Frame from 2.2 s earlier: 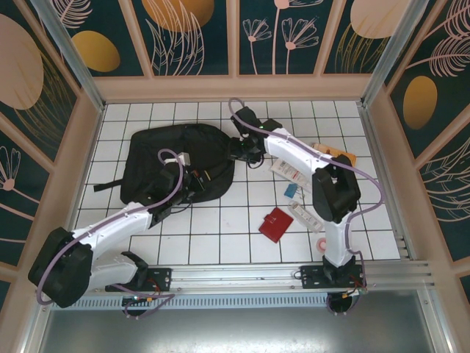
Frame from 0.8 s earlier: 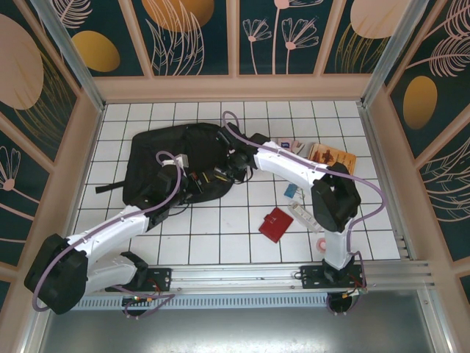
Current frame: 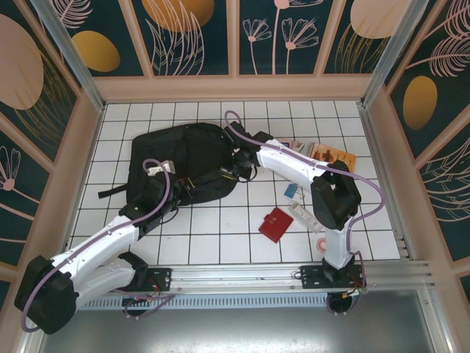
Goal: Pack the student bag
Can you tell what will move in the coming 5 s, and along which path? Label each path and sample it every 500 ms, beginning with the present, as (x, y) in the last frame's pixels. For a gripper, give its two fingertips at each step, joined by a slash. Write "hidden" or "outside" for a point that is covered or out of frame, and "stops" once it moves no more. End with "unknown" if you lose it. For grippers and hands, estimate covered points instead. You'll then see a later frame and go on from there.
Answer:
black backpack: (180, 165) (178, 165) (180, 165) (181, 166) (181, 167) (182, 168) (189, 174) (190, 177) (189, 181) (188, 185) (188, 186)
left gripper: (190, 197)/(195, 188) (183, 199)/(187, 190) (181, 187)/(185, 179) (202, 180)/(207, 174) (222, 174)/(229, 170) (227, 174)/(233, 170) (214, 165)/(219, 164) (205, 170)/(210, 170) (201, 176)/(206, 175) (197, 181)/(202, 180) (196, 179)/(201, 178)
right gripper: (221, 169)/(221, 174) (220, 171)/(220, 176) (225, 163)/(226, 168) (239, 156)/(243, 162) (252, 149)/(260, 156) (256, 146)/(267, 154) (241, 139)/(254, 150) (224, 137)/(239, 152) (217, 135)/(231, 152) (211, 133)/(225, 151) (208, 146)/(221, 158)

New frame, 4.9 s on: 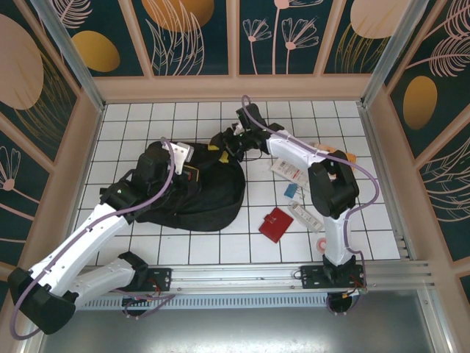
black backpack: (187, 186) (192, 184) (192, 186) (192, 186) (193, 188) (195, 189) (202, 182) (206, 182) (204, 184) (202, 186) (202, 187)
left gripper: (192, 182)/(198, 181) (208, 169)/(214, 167) (217, 166)/(225, 163) (215, 166)/(221, 161) (211, 166)/(217, 162) (208, 166)/(214, 163) (210, 155)/(218, 153) (210, 155)/(219, 153) (207, 156)/(215, 155) (208, 158)/(216, 157) (215, 161)/(223, 160)
right gripper: (209, 147)/(221, 160) (207, 142)/(220, 151) (212, 139)/(221, 148) (215, 139)/(222, 148) (219, 130)/(229, 141) (224, 118)/(239, 133) (250, 143)/(262, 152) (267, 179)/(277, 187) (270, 206)/(289, 221) (274, 222)/(296, 240) (270, 221)/(291, 236)

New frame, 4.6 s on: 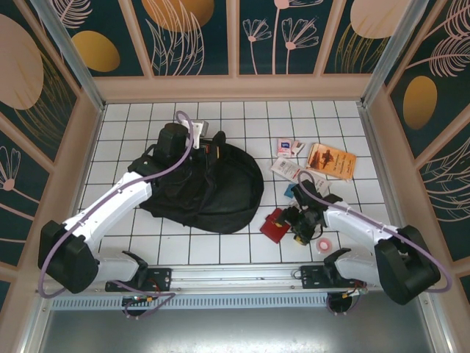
black backpack: (202, 186) (202, 188) (201, 188) (198, 187) (201, 186) (212, 184) (208, 193) (206, 191) (204, 190) (203, 184) (203, 184)
red wallet: (277, 225) (274, 225) (269, 221) (263, 217) (265, 218) (267, 219) (262, 226) (262, 224) (263, 223) (268, 213) (250, 188)
left gripper: (210, 159)/(218, 157) (216, 161)/(224, 161) (219, 163)/(226, 162) (219, 164)/(226, 163) (214, 160)/(222, 160) (214, 158)/(222, 157) (216, 171)/(223, 170) (215, 168)/(223, 167) (214, 165)/(222, 164) (210, 158)/(218, 156) (211, 156)/(219, 155)
right gripper: (275, 224)/(296, 240) (269, 220)/(290, 235) (267, 216)/(286, 229) (267, 212)/(283, 223) (267, 213)/(283, 223) (268, 213)/(282, 223) (264, 210)/(278, 222) (267, 211)/(277, 221) (271, 212)/(277, 219) (276, 204)/(279, 210) (258, 177)/(261, 184)

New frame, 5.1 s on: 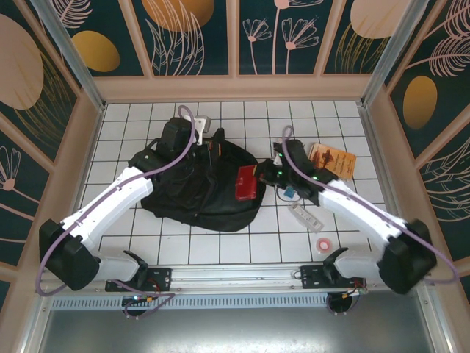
black backpack: (203, 184) (208, 179) (211, 180) (211, 181) (211, 181) (211, 181) (211, 181) (212, 181) (213, 181) stops
red wallet: (247, 182) (218, 179) (220, 181) stops
blue binder clips: (294, 192) (294, 192) (294, 192) (294, 192) (294, 192) (293, 191) (296, 184) (299, 166) (284, 152) (251, 162) (235, 172)
left gripper: (211, 156)/(220, 154) (215, 152)/(223, 150) (215, 152)/(223, 150) (220, 152)/(229, 150) (221, 153)/(230, 152) (221, 153)/(229, 152) (221, 153)/(229, 152) (222, 154)/(230, 152) (222, 153)/(231, 152) (221, 152)/(229, 151) (219, 150)/(227, 149)
right gripper: (254, 172)/(258, 179) (228, 166)/(234, 173) (231, 147)/(242, 158) (274, 160)/(285, 169) (292, 180)/(303, 190) (291, 186)/(300, 194) (297, 181)/(301, 187) (299, 164)/(302, 170) (285, 151)/(287, 157) (253, 158)/(256, 164) (241, 158)/(247, 166)

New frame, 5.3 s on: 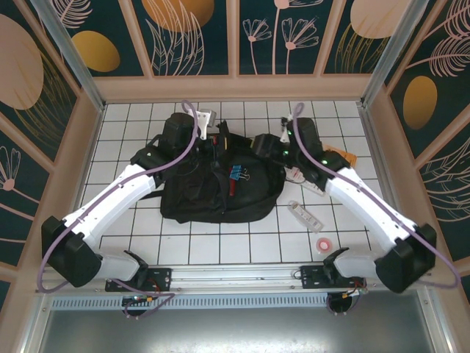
black backpack: (219, 179) (214, 176) (202, 182) (203, 183) (203, 184) (204, 184) (204, 185) (204, 185) (205, 186) (222, 182) (213, 182)
red wallet: (226, 181) (222, 179) hidden hidden hidden hidden hidden hidden hidden (230, 183) (218, 186)
blue binder clips: (239, 173) (233, 168) (219, 167) (222, 170) (223, 171) (223, 171) (224, 172) (225, 173) (227, 175) (239, 176) (232, 181)
clear plastic case with white label: (305, 217) (305, 217) (305, 217) (296, 215) (290, 220) (286, 223) (280, 222) (281, 222) (275, 182) (245, 170) hidden
left gripper: (218, 150)/(226, 149) (206, 148)/(214, 146) (201, 151)/(209, 149) (204, 152)/(211, 150) (206, 153)/(213, 150) (207, 153)/(214, 151) (208, 154)/(215, 152) (208, 154)/(215, 152) (213, 155)/(221, 154) (218, 150)/(227, 149) (217, 149)/(225, 148)
right gripper: (252, 145)/(261, 156) (280, 196)/(299, 207) (294, 207)/(320, 227) (282, 210)/(309, 227) (274, 213)/(303, 224) (267, 218)/(297, 225) (268, 228)/(290, 231) (270, 229)/(289, 232) (266, 188)/(281, 193) (236, 171)/(251, 177) (222, 166)/(235, 175)

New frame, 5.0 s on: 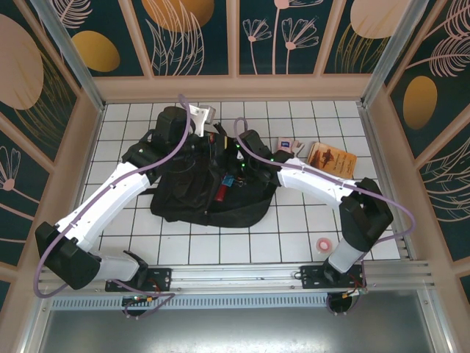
black backpack: (213, 182) (216, 179) (213, 175) (202, 178) (198, 179) (198, 179) (198, 179) (198, 179) (203, 183) (215, 185) (218, 187)
blue binder clips: (232, 181) (235, 176) (231, 172) (220, 169) (216, 168) (216, 168) (216, 168) (216, 168) (223, 176) (236, 181) (239, 188)
pink tape roll: (324, 245) (324, 245) (324, 245) (323, 245) (312, 233) (300, 218) (299, 217) (297, 216) hidden hidden hidden
left gripper: (217, 149)/(225, 148) (213, 150)/(221, 149) (200, 149)/(207, 147) (197, 148)/(204, 146) (197, 148)/(204, 146) (198, 149)/(205, 146) (198, 149)/(205, 146) (198, 149)/(206, 146) (208, 154)/(215, 152) (218, 154)/(226, 153) (221, 154)/(229, 153)
right gripper: (222, 166)/(235, 175) (235, 163)/(246, 173) (281, 210)/(312, 232) (292, 219)/(319, 245) (288, 213)/(314, 237) (279, 198)/(304, 218) (278, 209)/(310, 226) (283, 213)/(304, 225) (286, 202)/(304, 215) (252, 173)/(265, 184) (226, 168)/(236, 179)

